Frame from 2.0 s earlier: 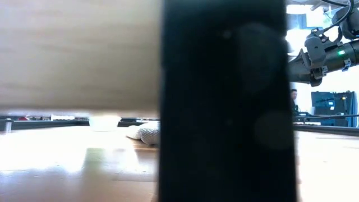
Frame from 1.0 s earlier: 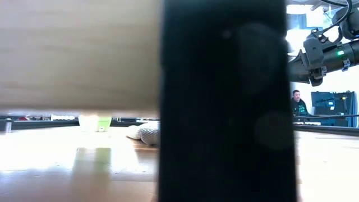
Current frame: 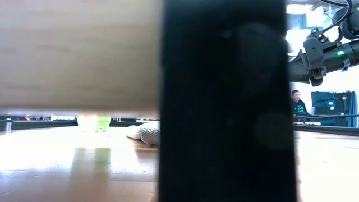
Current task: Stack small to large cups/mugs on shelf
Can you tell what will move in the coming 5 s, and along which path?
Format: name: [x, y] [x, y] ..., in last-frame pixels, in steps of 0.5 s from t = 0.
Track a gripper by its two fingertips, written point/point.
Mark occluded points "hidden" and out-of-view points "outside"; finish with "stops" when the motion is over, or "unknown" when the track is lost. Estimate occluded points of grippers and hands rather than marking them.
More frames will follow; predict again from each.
robot's left gripper: [106, 93]/[106, 93] [108, 83]/[108, 83] [112, 48]/[112, 48] [108, 29]/[108, 29] [102, 14]/[102, 14] [81, 4]/[81, 4] outside outside outside outside outside
robot's right gripper: [276, 73]/[280, 79] [276, 74]/[281, 79] [276, 74]/[281, 79] [276, 74]/[281, 79] [276, 74]/[281, 79] [276, 74]/[281, 80] [276, 73]/[281, 80] [276, 78]/[281, 85] [275, 84]/[281, 90] stops

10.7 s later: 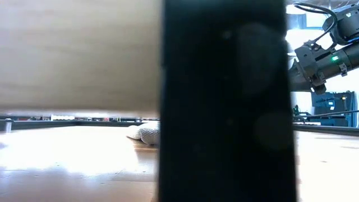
robot's left gripper: outside outside outside [92, 14]/[94, 14] [93, 22]/[94, 21] [95, 31]/[95, 29] [97, 30]/[99, 29] [97, 33]/[98, 32] stops
robot's right gripper: [275, 84]/[281, 90] [275, 84]/[281, 90] [276, 84]/[281, 89] [276, 84]/[281, 89] [276, 84]/[281, 90] [276, 84]/[281, 90] [275, 81]/[280, 88] [282, 39]/[282, 48] [292, 19]/[292, 29] [303, 14]/[296, 26] outside/[323, 17]

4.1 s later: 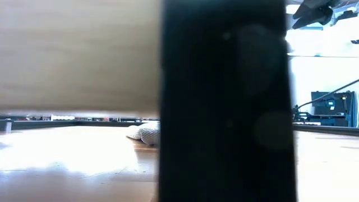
robot's right gripper: [294, 20]/[293, 30] [311, 13]/[301, 26] outside/[331, 17] outside outside outside outside outside outside outside outside

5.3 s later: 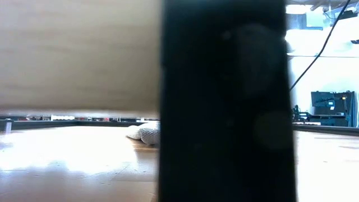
robot's right gripper: outside outside outside outside outside outside outside outside outside outside [332, 29]/[333, 30]

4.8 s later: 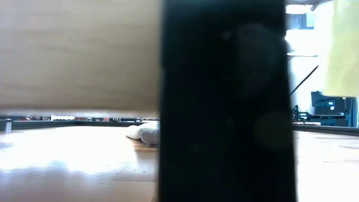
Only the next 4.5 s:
pale yellow cup: [346, 48] [290, 44] hidden hidden hidden hidden [157, 107] [160, 110] [162, 111] [163, 112]
robot's left gripper: [97, 34]/[97, 31] [97, 34]/[97, 31] [97, 34]/[97, 31] [97, 34]/[97, 31] [99, 38]/[98, 35] [99, 38]/[98, 36] [98, 39]/[98, 37] [98, 41]/[97, 38] stops
robot's right gripper: outside [295, 30]/[296, 31] [253, 43]/[254, 43] [227, 55]/[227, 55] [190, 62]/[190, 63] [171, 70]/[171, 71] [174, 91]/[175, 91] [178, 93]/[179, 93] stops

